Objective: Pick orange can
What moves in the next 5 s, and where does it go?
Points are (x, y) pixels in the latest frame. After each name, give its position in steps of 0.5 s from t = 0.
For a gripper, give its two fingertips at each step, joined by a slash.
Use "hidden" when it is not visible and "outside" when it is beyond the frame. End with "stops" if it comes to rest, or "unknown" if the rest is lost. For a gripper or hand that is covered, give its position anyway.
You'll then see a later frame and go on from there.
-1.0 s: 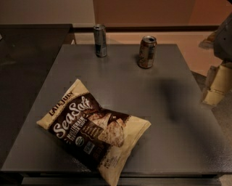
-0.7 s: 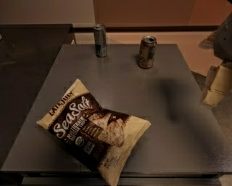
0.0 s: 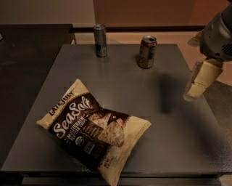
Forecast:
orange can: (147, 52) (147, 52) (147, 52) (147, 52) (147, 52) (147, 52) (147, 52) (147, 52) (148, 52) (149, 48) (149, 38)
robot gripper: (188, 98)/(190, 43) (178, 89)/(184, 40) (168, 78)/(177, 40) (160, 68)/(170, 42) (154, 61)/(164, 43) (149, 59)/(158, 44) (145, 58)/(152, 44) (142, 57)/(148, 44) (141, 53)/(146, 46) (143, 49)/(147, 41) (143, 40)/(148, 32)

